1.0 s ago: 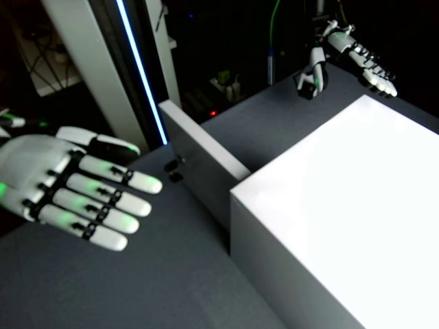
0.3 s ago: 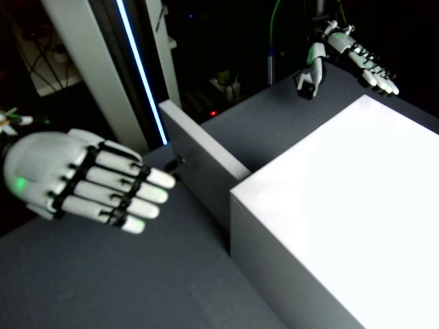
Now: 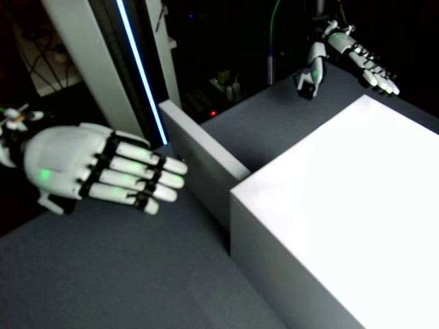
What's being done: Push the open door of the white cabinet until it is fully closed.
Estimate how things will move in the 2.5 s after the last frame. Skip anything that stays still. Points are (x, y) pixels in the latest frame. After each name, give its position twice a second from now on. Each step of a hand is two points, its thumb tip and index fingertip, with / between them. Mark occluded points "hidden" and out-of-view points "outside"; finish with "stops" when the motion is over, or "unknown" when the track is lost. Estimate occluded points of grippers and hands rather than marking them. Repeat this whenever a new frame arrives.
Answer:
white cabinet door: (204, 168) (209, 166) (231, 160) (253, 160) (278, 165) hidden
left robot hand: (149, 146)/(186, 169) (160, 137)/(199, 160) (179, 129)/(221, 145) (197, 125)/(245, 133) (216, 126)/(268, 130) (227, 132)/(282, 138)
right robot hand: (314, 95)/(375, 84) (316, 93)/(377, 83) (316, 91)/(379, 81) (318, 88)/(382, 77) stops

